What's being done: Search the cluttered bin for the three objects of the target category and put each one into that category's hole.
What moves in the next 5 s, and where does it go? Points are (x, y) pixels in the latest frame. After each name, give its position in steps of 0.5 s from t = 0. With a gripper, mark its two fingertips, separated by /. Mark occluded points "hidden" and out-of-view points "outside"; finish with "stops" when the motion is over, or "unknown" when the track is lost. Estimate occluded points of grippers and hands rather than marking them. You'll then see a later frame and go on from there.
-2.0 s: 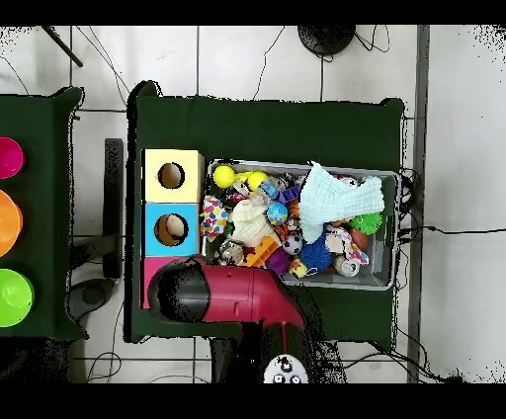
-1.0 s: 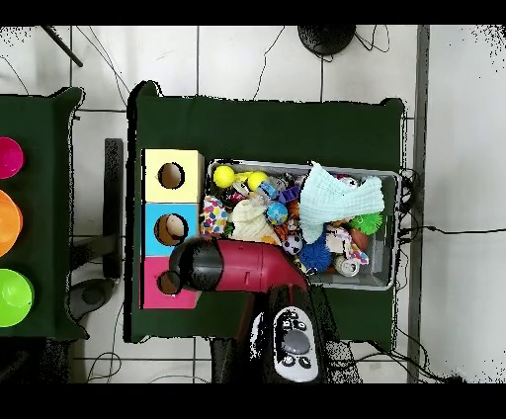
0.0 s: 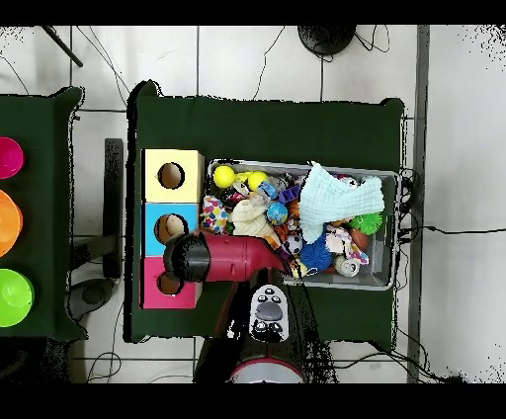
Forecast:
colorful polka-dot cloth: (214, 216) (214, 216) (214, 214) (214, 211) (215, 204) (217, 194) (217, 191) stops
gripper: (208, 239)/(223, 237) (209, 235)/(224, 233) (208, 233)/(223, 230) (207, 231)/(222, 228) (207, 218)/(222, 215) (207, 203)/(222, 200) (208, 196)/(223, 194) (209, 196)/(224, 193) (210, 192)/(225, 190) stops

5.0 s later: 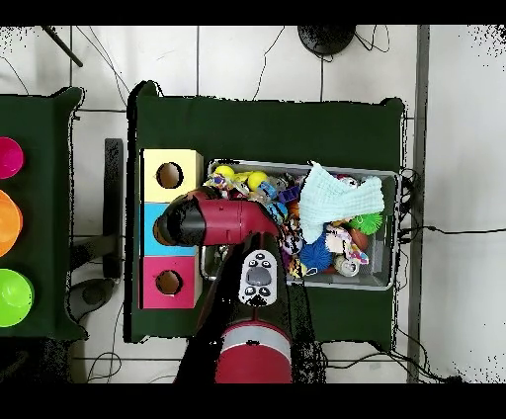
colorful polka-dot cloth: (220, 189) (217, 186) (215, 182) (214, 181) (216, 184) (217, 184) (216, 183) (212, 183) (206, 182) (186, 183) (166, 190)
gripper: (209, 191)/(224, 189) (207, 189)/(223, 187) (205, 185)/(221, 183) (205, 185)/(221, 183) (208, 186)/(223, 184) (216, 184)/(216, 184) (216, 185)/(216, 185) (213, 189)/(213, 189) (207, 191)/(207, 191) (192, 189)/(192, 189) (162, 199)/(162, 199)

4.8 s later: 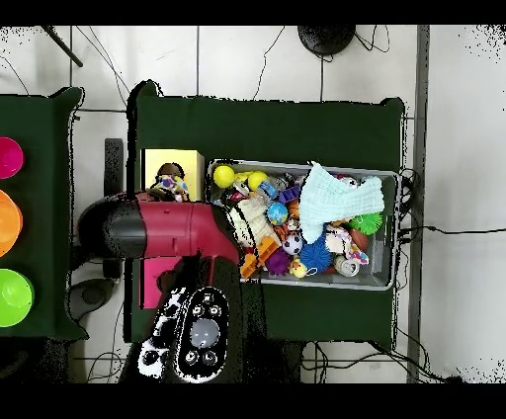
colorful polka-dot cloth: (170, 188) (157, 194) (158, 192) (162, 177) (168, 166) (175, 159) (178, 157) (179, 159) (178, 163) (176, 167) (173, 173)
gripper: (175, 194)/(175, 194) (156, 202)/(156, 202) (161, 198)/(161, 198) (164, 185)/(164, 185) (170, 168)/(170, 168) (180, 164)/(180, 164) (182, 163)/(182, 163) (181, 164)/(181, 164) (182, 168)/(182, 168) (180, 175)/(180, 175) (176, 183)/(176, 183)

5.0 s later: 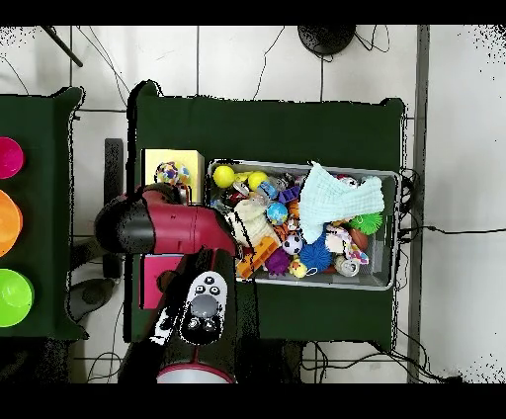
gripper: (176, 183)/(176, 183) (177, 182)/(177, 182) (179, 178)/(179, 178) (179, 175)/(179, 175) (179, 171)/(179, 171) (179, 170)/(179, 170) (175, 168)/(181, 168) (174, 167)/(183, 167) (174, 169)/(183, 169) (170, 180)/(180, 180) (173, 190)/(187, 190)

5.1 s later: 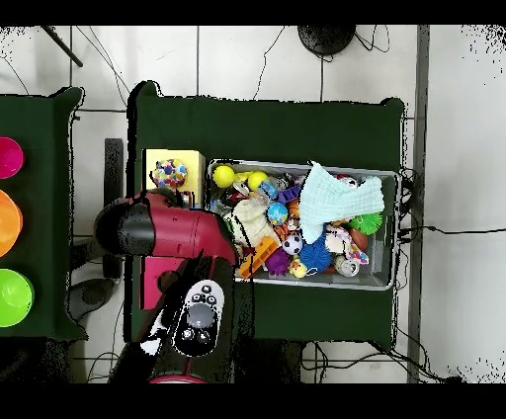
gripper: (173, 190)/(187, 190) (173, 190)/(189, 191) (172, 198)/(189, 197) (164, 213)/(182, 213) (157, 199)/(174, 198) (156, 181)/(156, 181) (155, 164)/(155, 164) (160, 167)/(160, 167) (165, 161)/(165, 161) (167, 157)/(167, 157) (171, 162)/(171, 162)

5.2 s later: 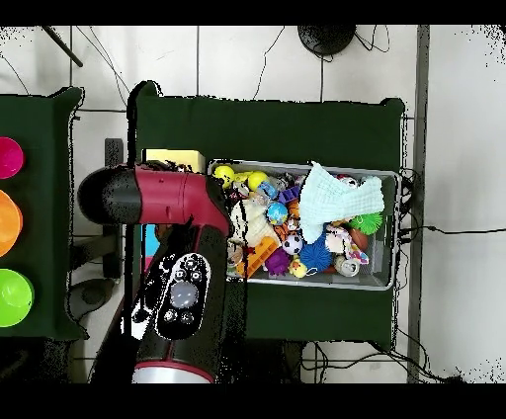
gripper: (178, 167)/(178, 167) (178, 170)/(178, 170) (177, 168)/(177, 168) (179, 171)/(179, 171) (181, 172)/(181, 172) (175, 181)/(175, 181) (163, 198)/(163, 198) (160, 189)/(164, 188) (184, 170)/(204, 171) (234, 158)/(253, 161) (278, 160)/(296, 164)

